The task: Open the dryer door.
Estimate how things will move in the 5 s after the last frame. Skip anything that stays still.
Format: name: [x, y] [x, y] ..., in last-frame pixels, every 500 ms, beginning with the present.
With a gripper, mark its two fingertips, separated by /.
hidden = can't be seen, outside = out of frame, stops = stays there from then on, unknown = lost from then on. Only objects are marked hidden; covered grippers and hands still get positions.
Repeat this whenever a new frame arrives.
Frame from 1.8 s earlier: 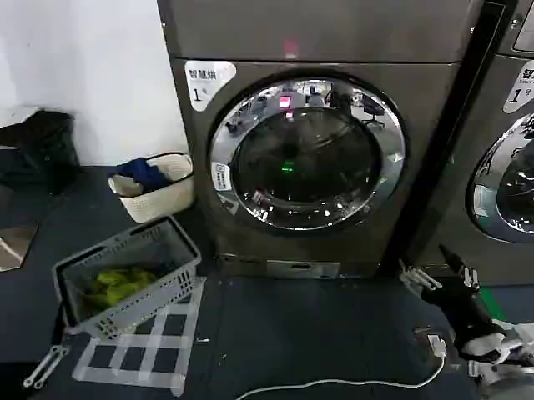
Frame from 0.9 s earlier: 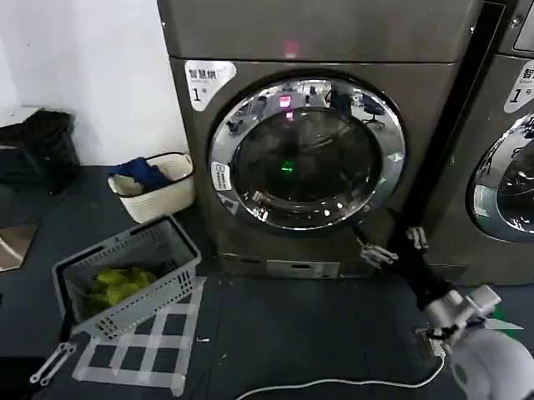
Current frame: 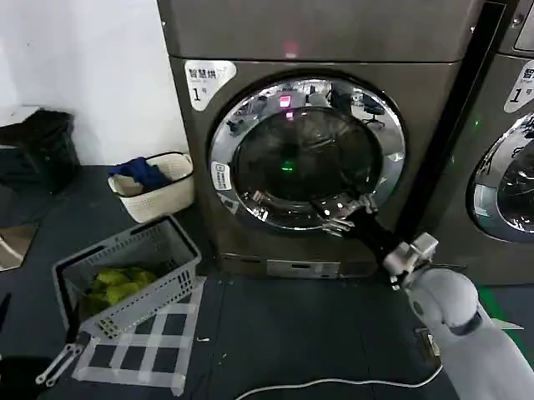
round chrome-rimmed glass dryer door: [307, 153] [307, 153] [307, 153] [307, 153] [307, 153] [307, 153] [307, 153] [307, 153] [306, 157] [305, 167] [309, 180]
left gripper: [9, 292]/[79, 302] [14, 293]/[83, 304] [13, 296]/[83, 306] [12, 298]/[83, 308] [8, 300]/[79, 309] [5, 301]/[75, 310] [4, 302]/[74, 311] [4, 303]/[74, 312] [11, 301]/[79, 311] [35, 277]/[94, 297] [77, 237]/[126, 262]
right gripper: [310, 201]/[343, 182] [290, 199]/[319, 177] [269, 193]/[295, 170] [249, 187]/[275, 165] [238, 183]/[265, 163] [227, 182]/[254, 162] [218, 184]/[244, 164] [210, 187]/[236, 165] [205, 201]/[230, 176] [212, 225]/[235, 192] [227, 254]/[243, 212]

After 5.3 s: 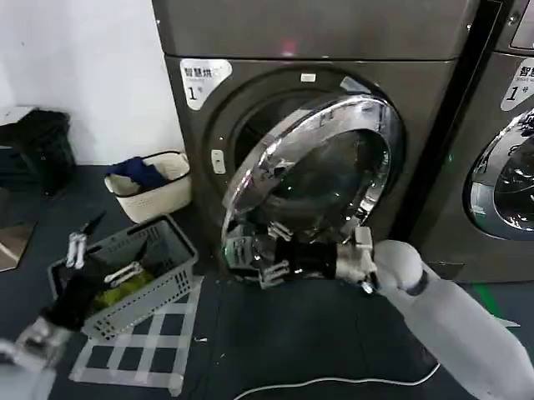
round chrome-rimmed glass dryer door: [312, 188] [323, 198] [334, 208] [354, 220] [411, 237] [469, 254] [490, 240] [498, 231] [494, 229] [496, 230] [498, 231]
left gripper: [105, 212]/[148, 238] [173, 205]/[206, 238] [241, 199]/[265, 238] [306, 195]/[323, 239] [360, 197]/[379, 241] [415, 199]/[436, 242] [442, 201]/[462, 243] [425, 207]/[444, 248] [412, 207]/[447, 242] [252, 242]/[286, 262] [158, 241]/[189, 252]
right gripper: [236, 273]/[249, 224] [299, 268]/[317, 225] [362, 263]/[385, 226] [412, 259]/[440, 227] outside outside outside outside outside outside outside

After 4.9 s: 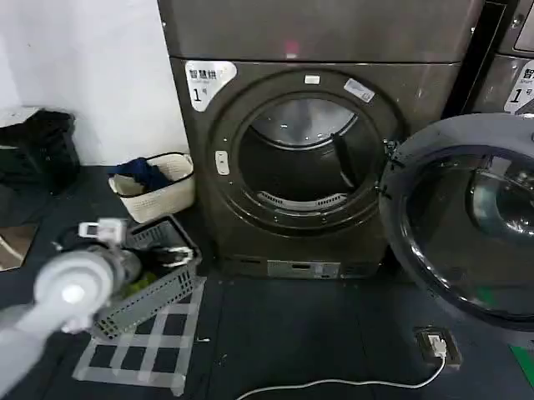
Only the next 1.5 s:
left gripper: [164, 242]/[198, 254] [138, 236]/[152, 242] [113, 232]/[126, 239] [106, 233]/[117, 241]

